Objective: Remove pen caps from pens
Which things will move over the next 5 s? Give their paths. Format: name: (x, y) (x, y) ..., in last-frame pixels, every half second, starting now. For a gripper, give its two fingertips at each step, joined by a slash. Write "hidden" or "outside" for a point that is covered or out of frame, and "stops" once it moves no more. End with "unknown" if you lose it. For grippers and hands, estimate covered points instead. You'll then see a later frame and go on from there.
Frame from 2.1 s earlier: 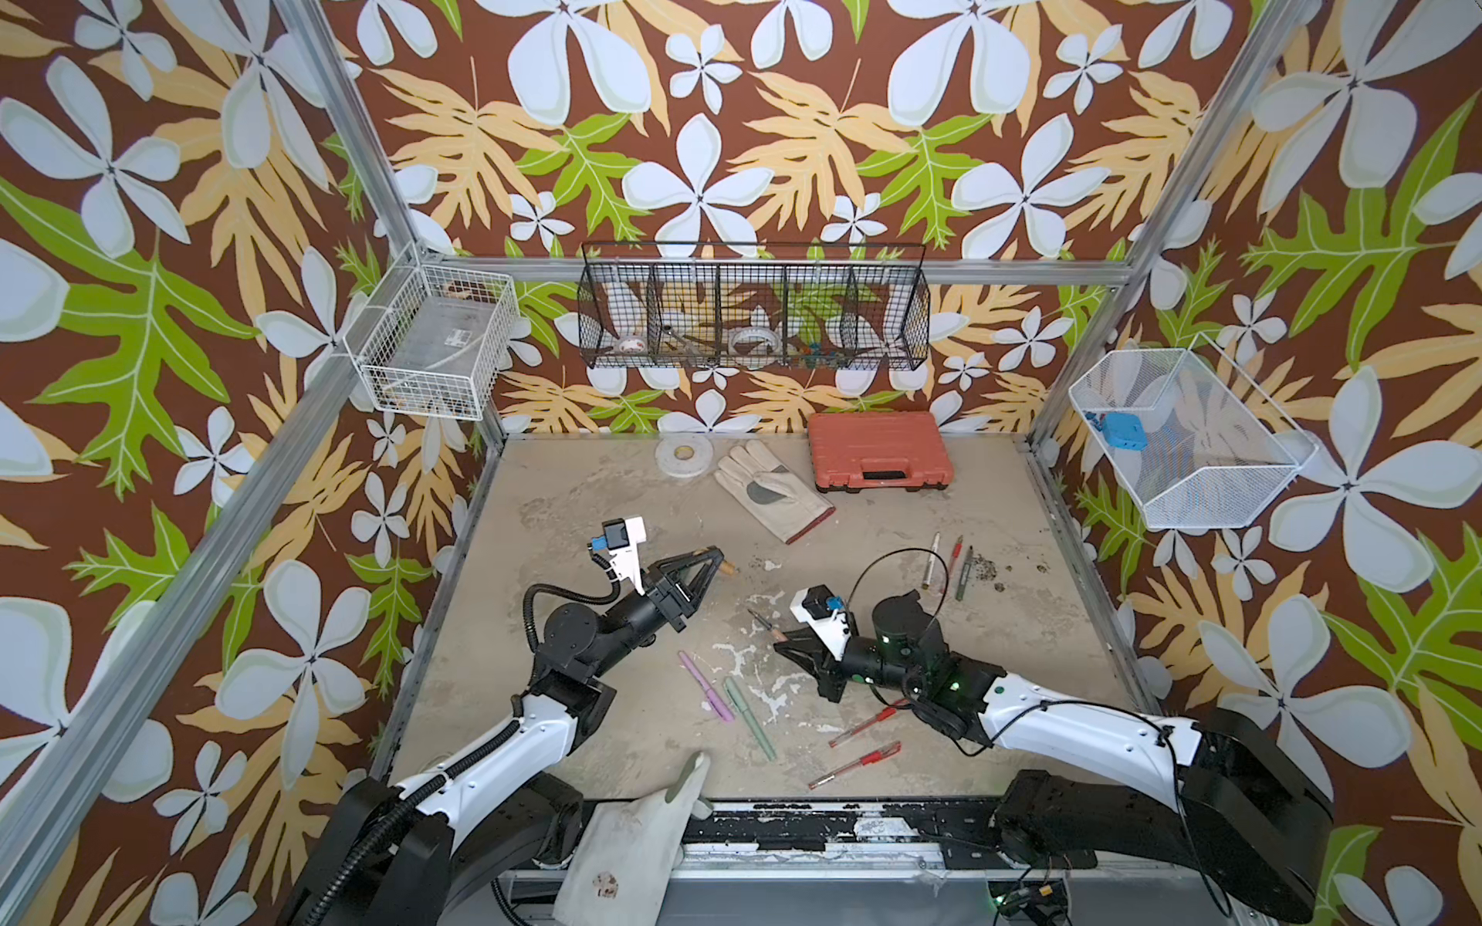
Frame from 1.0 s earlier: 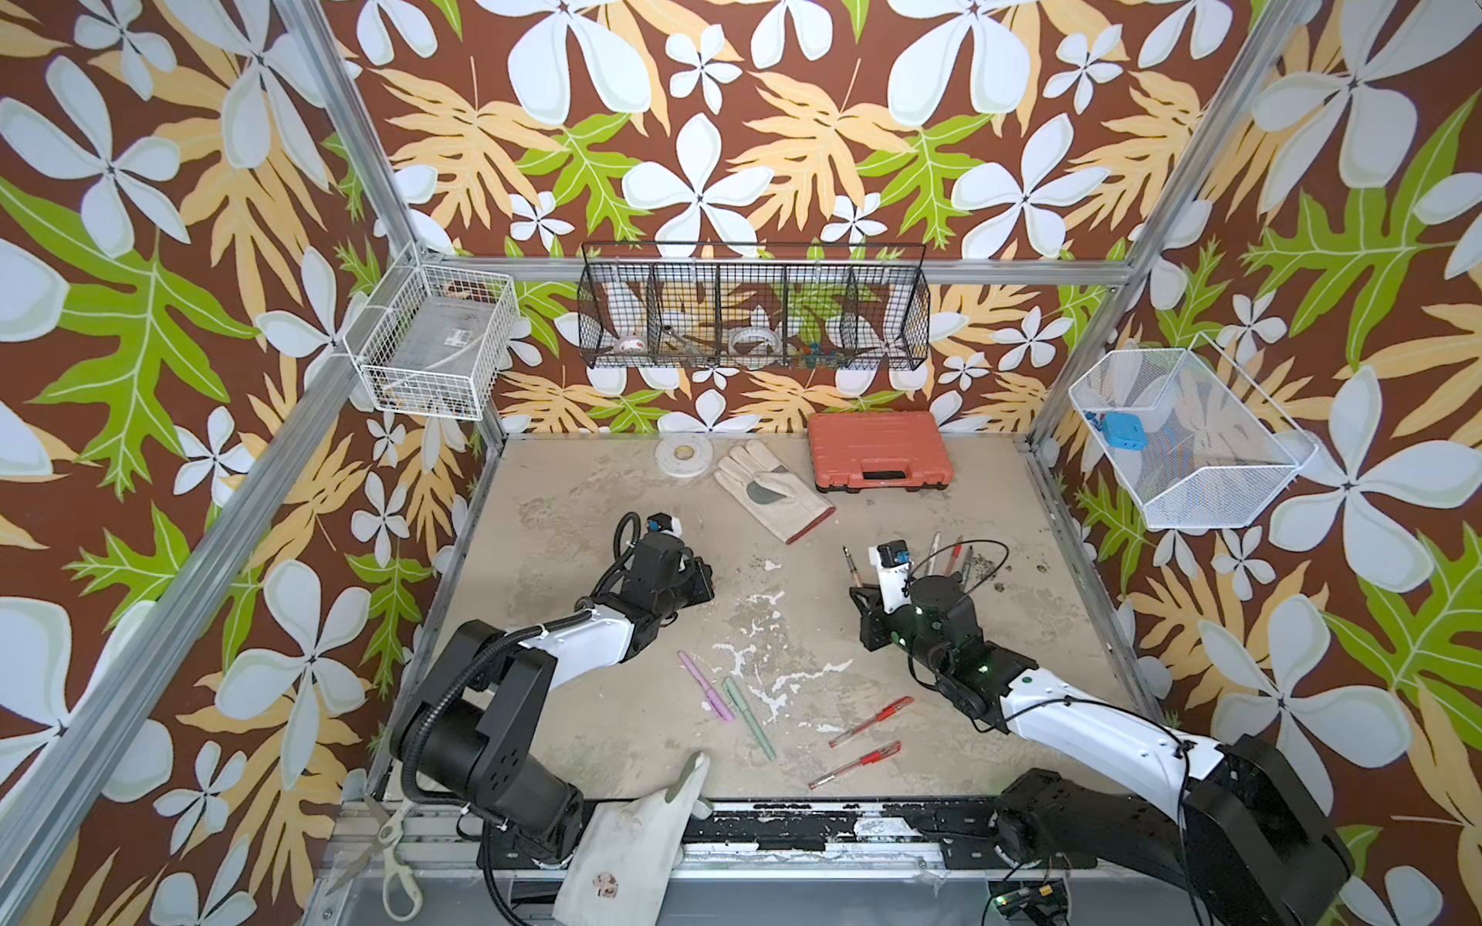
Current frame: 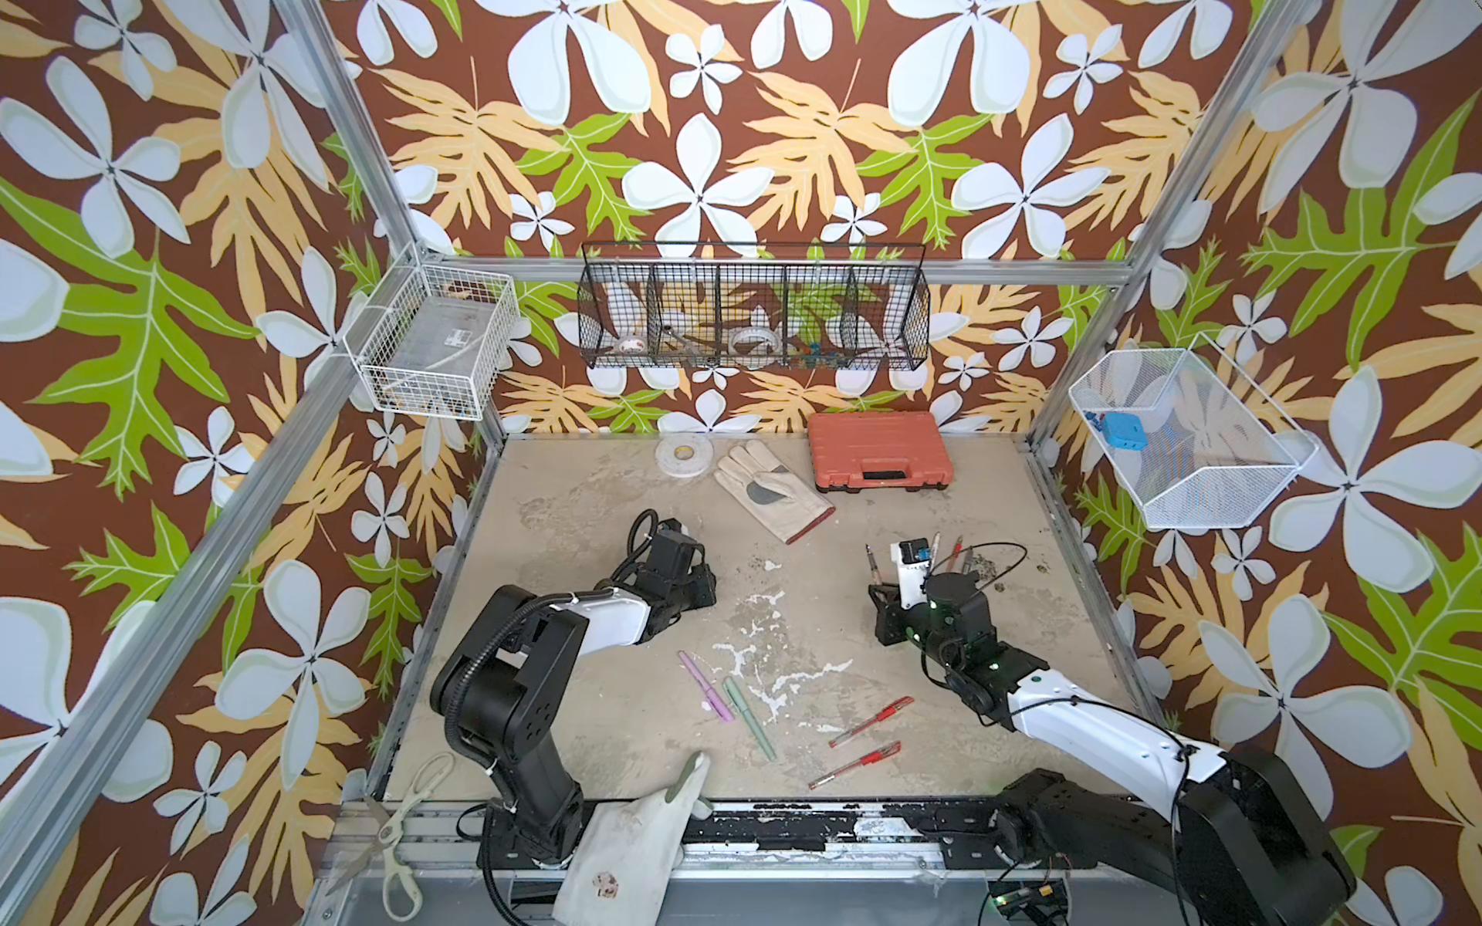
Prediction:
brown pen body: (875, 569) hidden hidden hidden hidden hidden (982, 572) stops
light green pen body: (755, 725) (755, 725) (755, 725) (755, 725) (755, 725) (755, 725) (755, 725) hidden hidden hidden (817, 630)
light green pen cap: (736, 692) (736, 692) (736, 692) (736, 692) (736, 692) (736, 692) (736, 692) hidden hidden hidden (801, 600)
robot's left gripper: (694, 585)/(715, 580) (708, 575)/(733, 575) (707, 575)/(731, 574) (705, 573)/(728, 572) (705, 572)/(728, 572) (708, 590)/(729, 588) (689, 643)/(713, 639) (697, 640)/(722, 637) (693, 646)/(716, 643) (694, 641)/(718, 639) (710, 611)/(731, 604)
robot's right gripper: (872, 588)/(875, 588) (962, 570)/(965, 572) (985, 572)/(990, 574) (976, 569)/(992, 578) (970, 540)/(988, 548) (847, 598)/(864, 592) (787, 704)/(803, 689) (754, 736)/(770, 719) (759, 742)/(770, 728) (764, 723)/(768, 719) (817, 641)/(819, 640)

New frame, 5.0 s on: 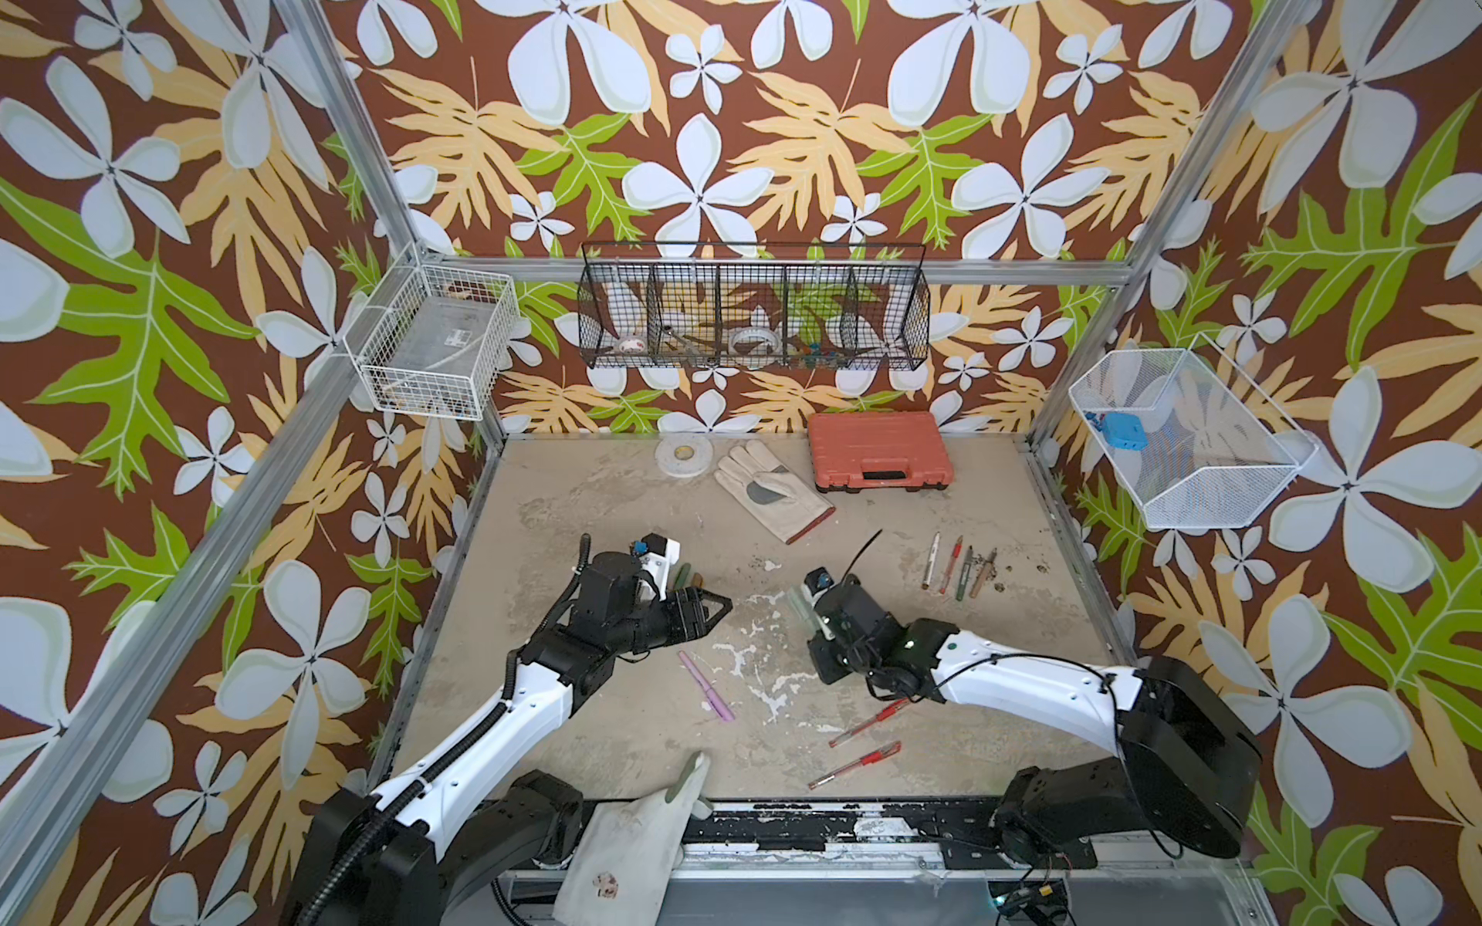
light green pen body: (817, 630) (824, 549) (808, 579) (791, 603) (782, 619) (781, 626) (782, 630) (783, 634) (783, 637) (783, 634) (773, 625)
light green pen cap: (801, 600) (811, 516) (790, 551) (770, 573) (761, 599) (762, 606) (764, 609) (766, 611) (769, 611) (769, 609) (757, 602)
robot's left gripper: (710, 611)/(731, 604) (725, 555)/(743, 553) (733, 563)/(749, 569) (734, 568)/(749, 578) (744, 574)/(755, 585) (750, 578)/(755, 582) (763, 590)/(765, 594) (774, 604)/(776, 608) (779, 604)/(783, 613) (782, 607)/(784, 611) (772, 595)/(775, 598)
robot's right gripper: (817, 641)/(819, 640) (828, 560)/(829, 560) (810, 593)/(811, 592) (795, 611)/(796, 610) (782, 625)/(783, 624) (776, 624)/(777, 623) (775, 637)/(783, 618) (776, 642)/(778, 634) (776, 642)/(776, 640) (777, 638)/(778, 636) (769, 628)/(770, 627)

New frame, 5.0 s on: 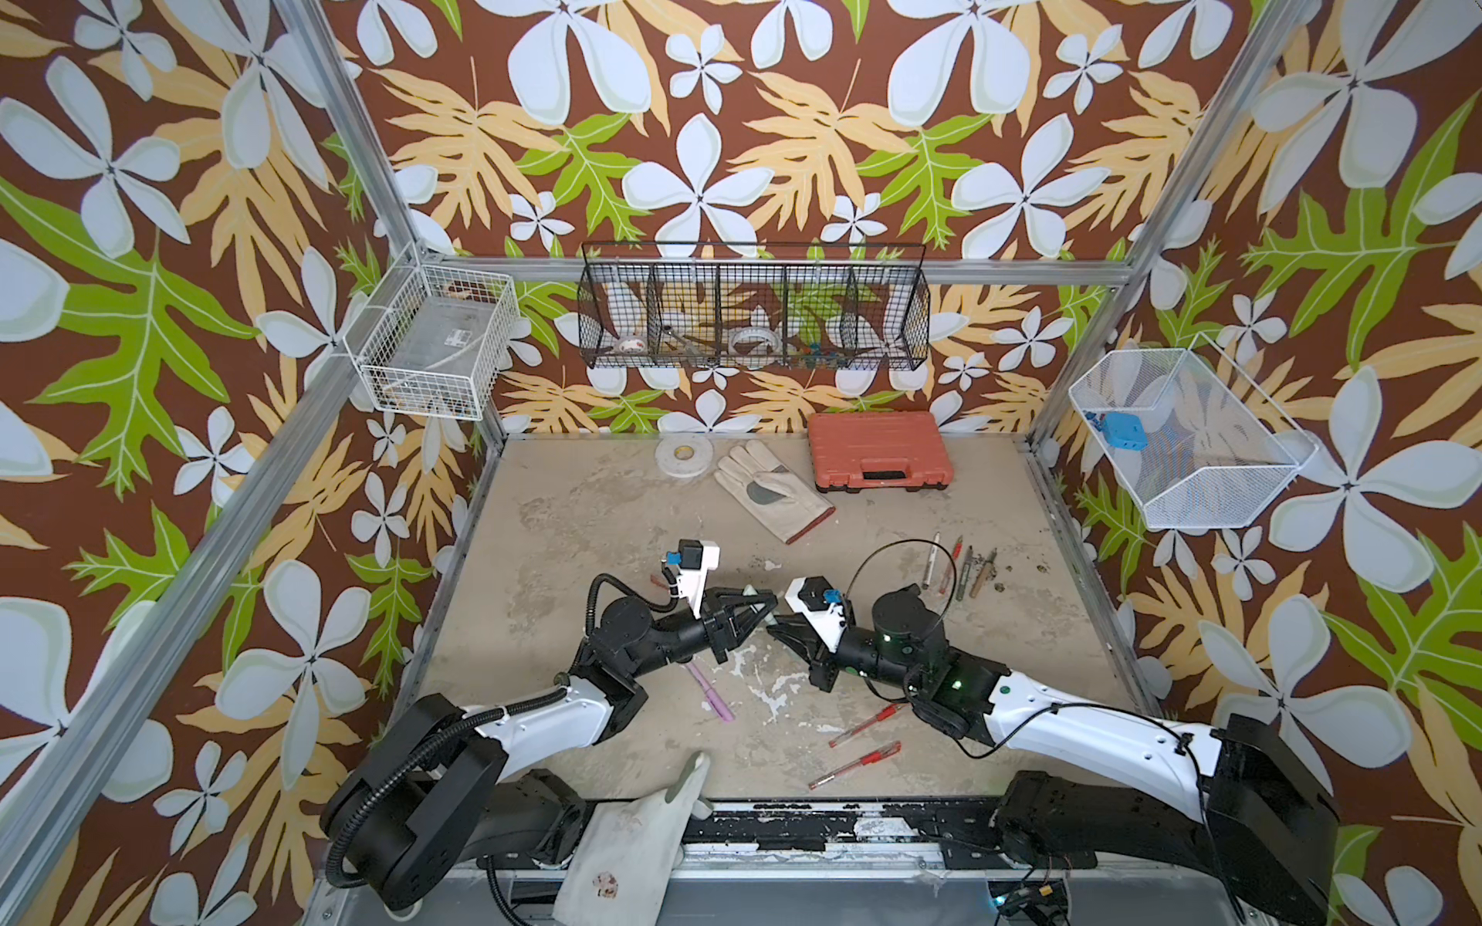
light green pen body: (773, 625) (772, 633) (791, 626) (826, 592) (854, 580) (872, 576) (880, 576) hidden hidden hidden hidden
light green pen cap: (757, 602) (742, 594) (722, 573) (711, 553) hidden hidden hidden hidden hidden hidden hidden
robot's left gripper: (772, 595)/(775, 598) (750, 586)/(753, 589) (738, 573)/(741, 576) (728, 565)/(733, 564) (727, 589)/(732, 589) (720, 589)/(731, 588) (711, 592)/(728, 590) (732, 581)/(749, 584) (735, 576)/(752, 580) stops
robot's right gripper: (769, 628)/(770, 627) (771, 641)/(771, 640) (780, 639)/(780, 637) (827, 588)/(829, 587) (857, 582)/(859, 581) (869, 583)/(871, 582) (878, 581)/(880, 581) (978, 597)/(979, 598) (989, 609)/(991, 611) (983, 595)/(994, 605) (926, 568)/(941, 571)

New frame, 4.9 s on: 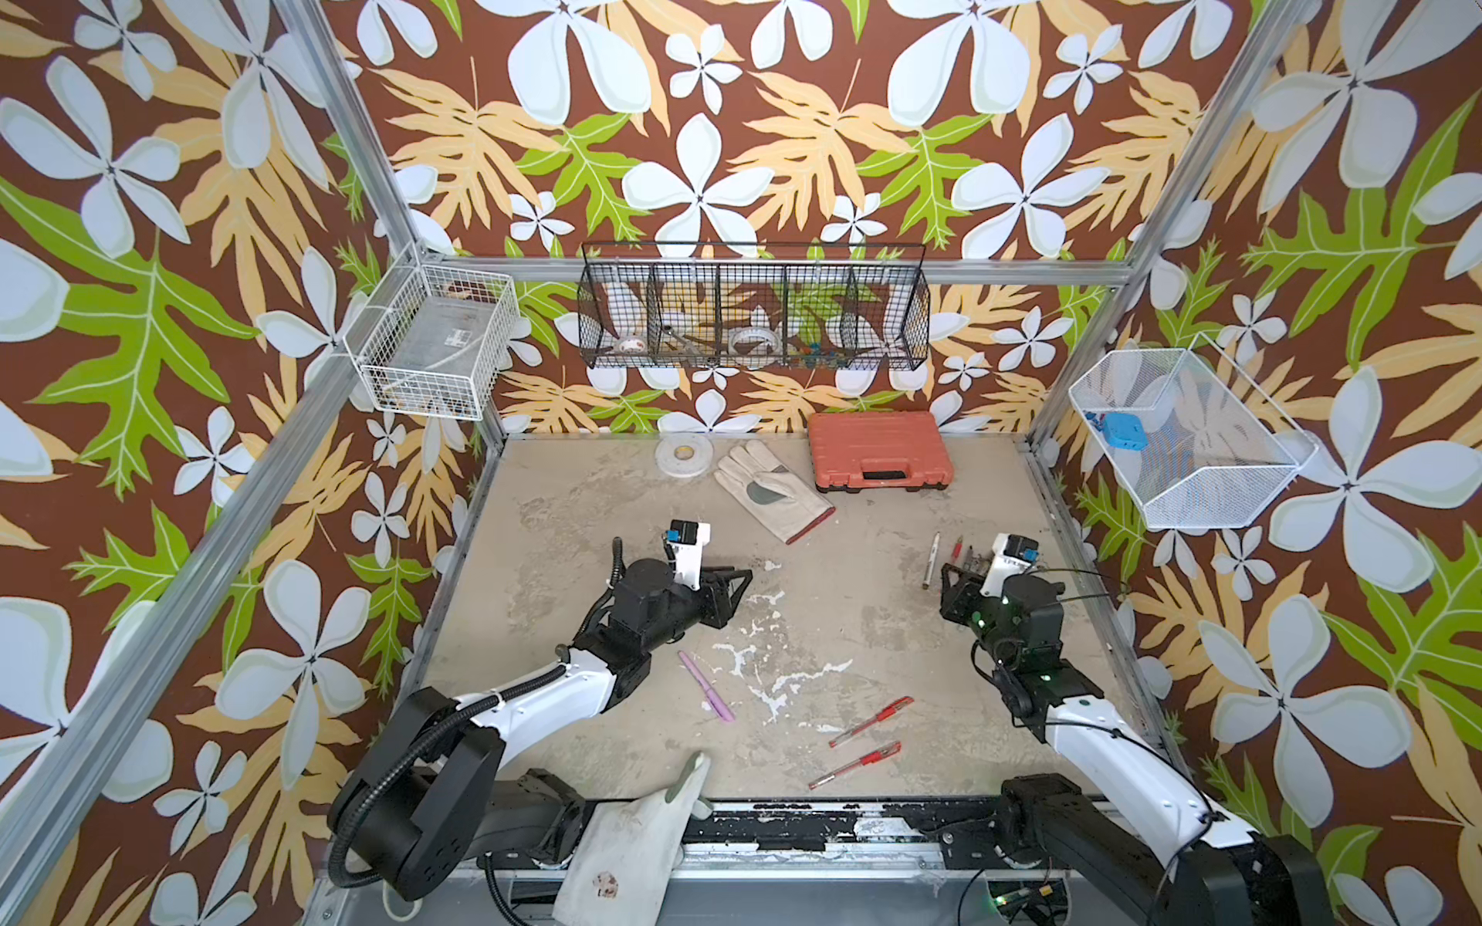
pink capped pen: (704, 685) (704, 685) (704, 685) (704, 685) (704, 685) (704, 685) (704, 684) (701, 682) (716, 655) (737, 598) (738, 586)
robot's left gripper: (736, 572)/(752, 575) (701, 614)/(722, 610) (673, 659)/(701, 651) (677, 674)/(701, 669) (683, 678)/(702, 674) (694, 670)/(705, 668) (699, 663)/(710, 662) (701, 664)/(707, 664) (713, 638)/(718, 638) (727, 563)/(732, 562) (724, 553)/(728, 555)
robot's right gripper: (945, 567)/(960, 572) (852, 577)/(867, 574) (856, 577)/(872, 573) (841, 584)/(856, 578) (816, 598)/(828, 590) (816, 598)/(828, 590) (816, 598)/(828, 589) (819, 595)/(831, 587) (818, 597)/(830, 588) (809, 610)/(818, 599) (806, 611)/(814, 599)

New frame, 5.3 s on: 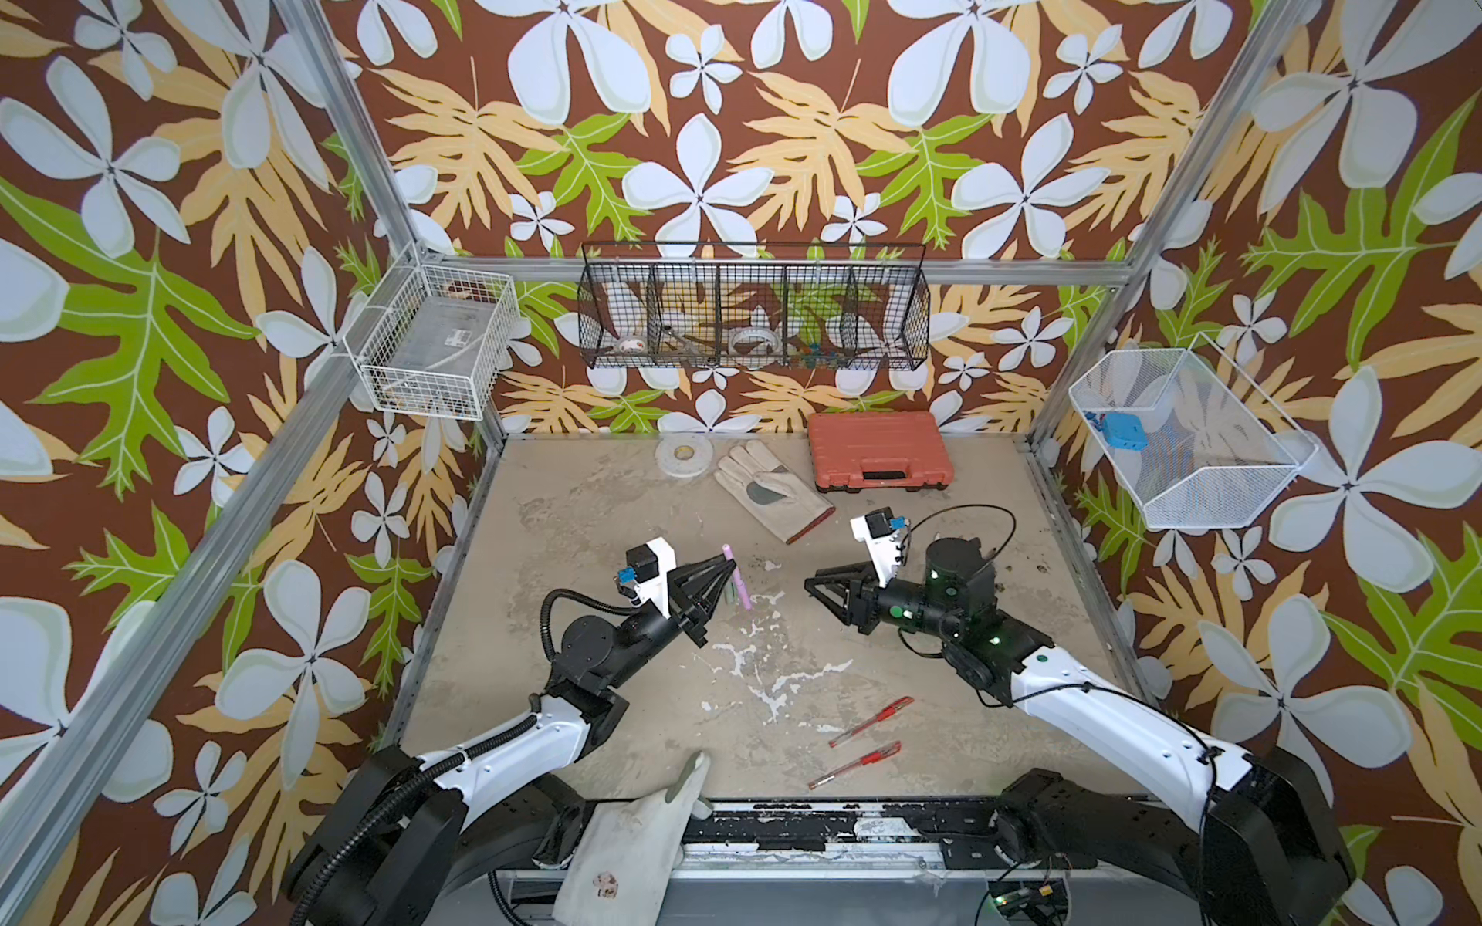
pink capped pen: (739, 579) (755, 576) (771, 579) (777, 576) (782, 566) (785, 569) stops
robot's left gripper: (729, 558)/(733, 562) (748, 553)/(752, 559) (768, 555)/(771, 561) (773, 563)/(777, 570) (740, 517)/(768, 527) (730, 515)/(759, 514) (743, 538)/(769, 538) (764, 550)/(779, 554) (780, 559)/(792, 564) (787, 555)/(789, 556) (788, 551)/(789, 552)
robot's right gripper: (806, 583)/(816, 576) (802, 572)/(811, 563) (777, 601)/(785, 583) (764, 584)/(767, 578) (777, 556)/(778, 553) (775, 581)/(775, 578) (780, 579)/(780, 578) (779, 580)/(779, 579) (772, 590)/(772, 590) stops

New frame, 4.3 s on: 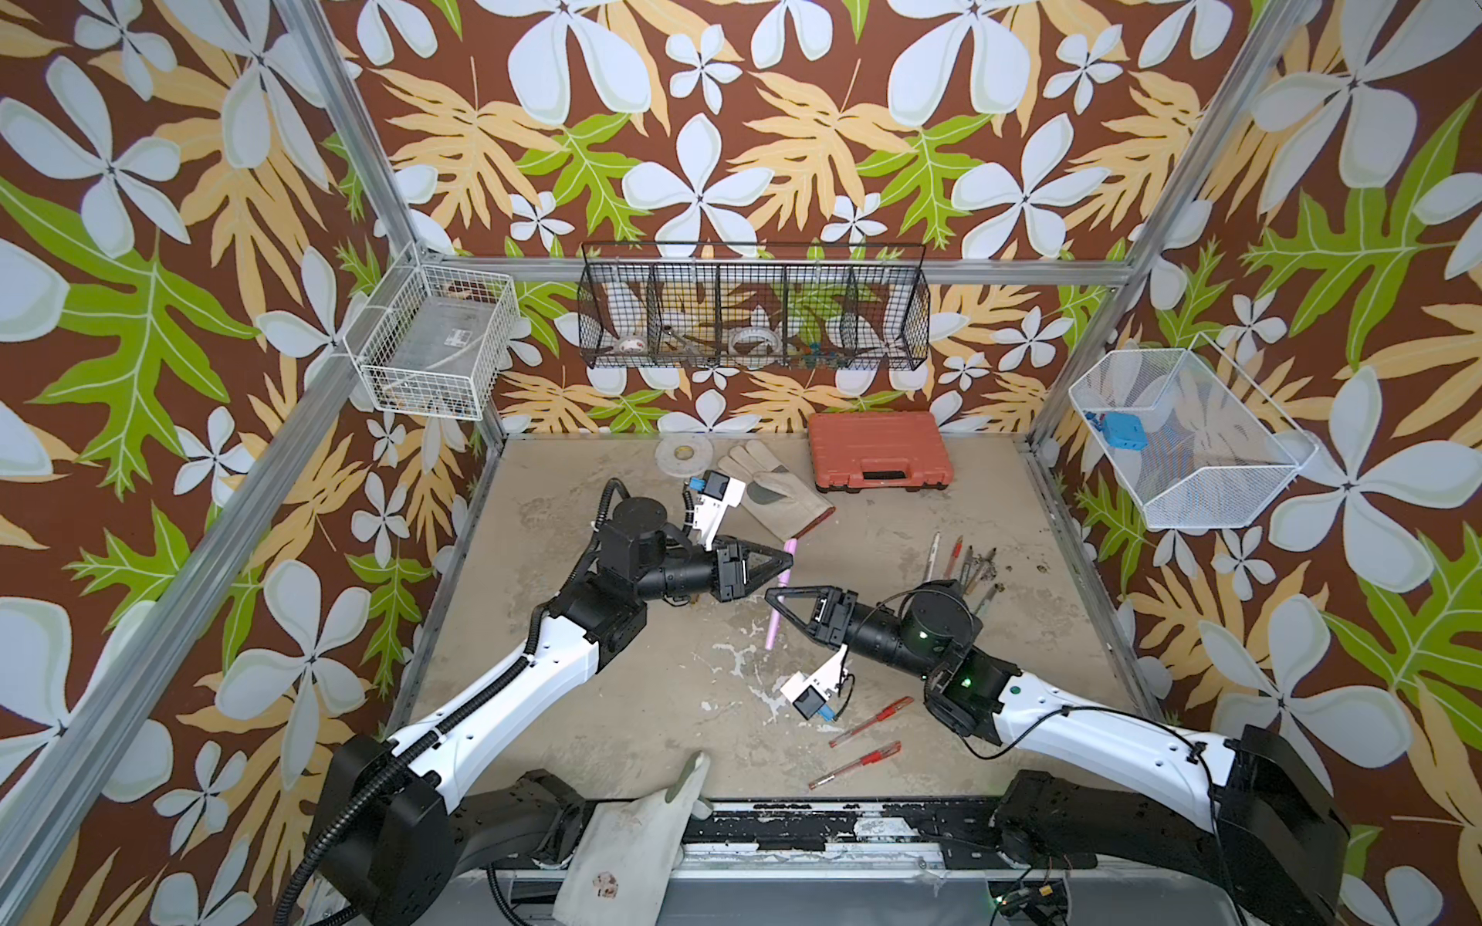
pink capped pen: (780, 593) (783, 583) (785, 574) (776, 552) (760, 560) (754, 580) (762, 595) (770, 605) stops
robot's left gripper: (784, 557)/(791, 560) (788, 555)/(790, 555) (787, 543)/(788, 543) (776, 502)/(778, 503) (750, 536)/(752, 537) (745, 548)/(746, 549) (752, 572)/(754, 574) (763, 586)/(764, 588) (765, 589)/(767, 594) (757, 574)/(771, 597) (758, 575)/(770, 594)
robot's right gripper: (768, 596)/(768, 595) (770, 594)/(769, 594) (771, 601)/(768, 594) (792, 625)/(799, 605) (813, 558)/(836, 534) (812, 582)/(829, 564) (787, 610)/(796, 591) (766, 628)/(769, 614) (767, 625)/(768, 623) (761, 629)/(761, 627) (758, 635)/(758, 632)

